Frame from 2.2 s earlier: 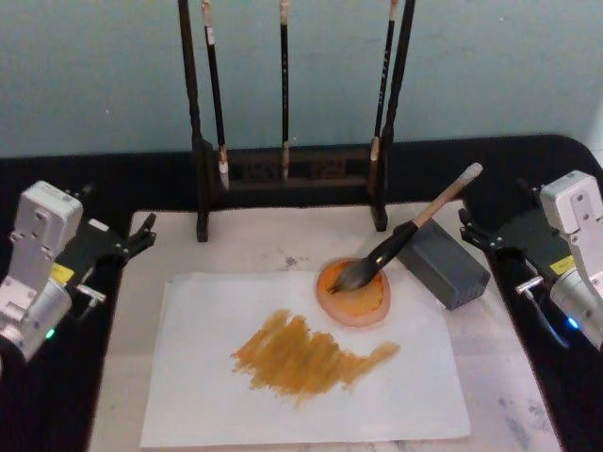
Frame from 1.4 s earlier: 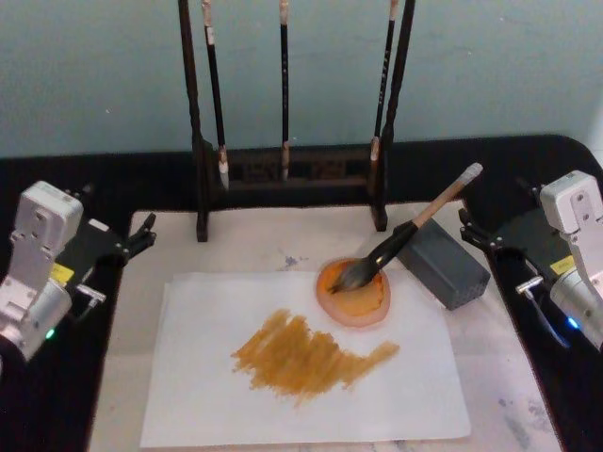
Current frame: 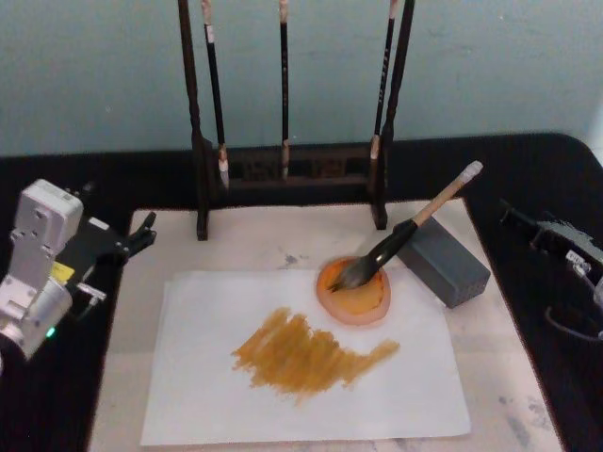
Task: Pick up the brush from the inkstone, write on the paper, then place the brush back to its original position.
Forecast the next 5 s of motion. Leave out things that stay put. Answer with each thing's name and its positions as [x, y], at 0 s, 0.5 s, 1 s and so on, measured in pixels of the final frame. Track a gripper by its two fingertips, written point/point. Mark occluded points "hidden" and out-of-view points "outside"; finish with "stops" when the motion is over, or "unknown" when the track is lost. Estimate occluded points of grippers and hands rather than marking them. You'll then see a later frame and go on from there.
large calligraphy brush with wooden handle: [402, 234] [402, 234] [402, 234] [402, 234] [402, 234] [402, 234] [404, 223] [408, 206] [383, 170] [343, 208] [303, 245]
robot's right gripper: [499, 203]/[542, 213] [474, 184]/[499, 208] [448, 165]/[468, 195] [443, 159]/[463, 189] [445, 163]/[460, 185] [450, 170]/[457, 180] [453, 172]/[456, 177] [460, 140]/[463, 145] [419, 86]/[424, 88] [334, 117]/[341, 113] [295, 172]/[301, 166]

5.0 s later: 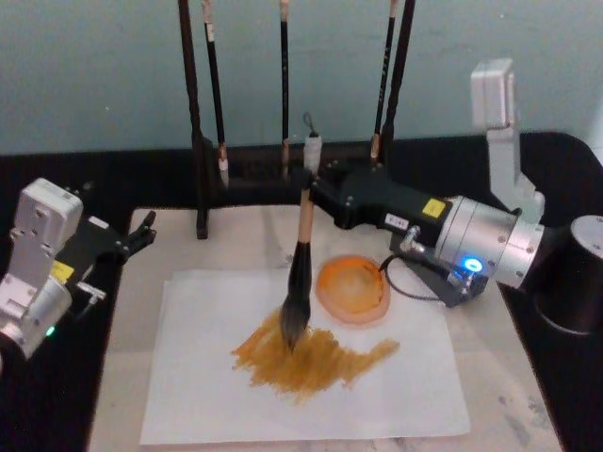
large calligraphy brush with wooden handle: [303, 245] [309, 255] [315, 266] [303, 267] [292, 268] [291, 288] [305, 282] [316, 264] [317, 246] [320, 221] [346, 202]
robot's right gripper: [295, 172]/[301, 166] [287, 196]/[293, 190] [302, 193]/[308, 187] [312, 178]/[318, 172] [281, 183]/[287, 176] [279, 212]/[284, 205] [295, 202]/[301, 197] [308, 188]/[314, 182] [310, 168]/[317, 162] [317, 140]/[324, 135] [360, 115]/[367, 113]

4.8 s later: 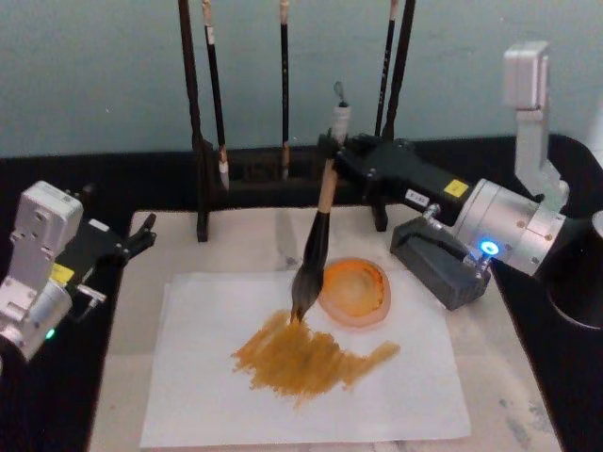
large calligraphy brush with wooden handle: [322, 217] [378, 187] [410, 190] [411, 215] [405, 226] [402, 232] stops
robot's right gripper: [325, 133]/[332, 128] [419, 102]/[424, 104] [463, 121]/[467, 126] [463, 162]/[466, 168] [455, 179]/[458, 185] [453, 183]/[455, 189] [452, 179]/[455, 186] [450, 176]/[456, 187] [445, 167]/[459, 196] [444, 163]/[461, 200] [459, 168]/[478, 205]

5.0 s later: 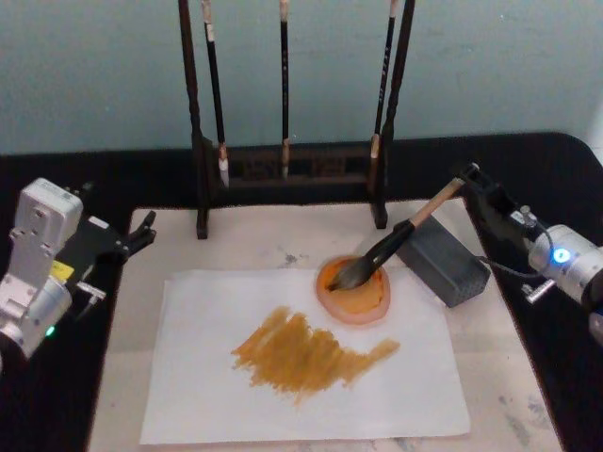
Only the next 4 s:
robot's right gripper: [459, 168]/[478, 205] [460, 156]/[506, 162] [405, 210]/[460, 182] [401, 224]/[454, 197] stops

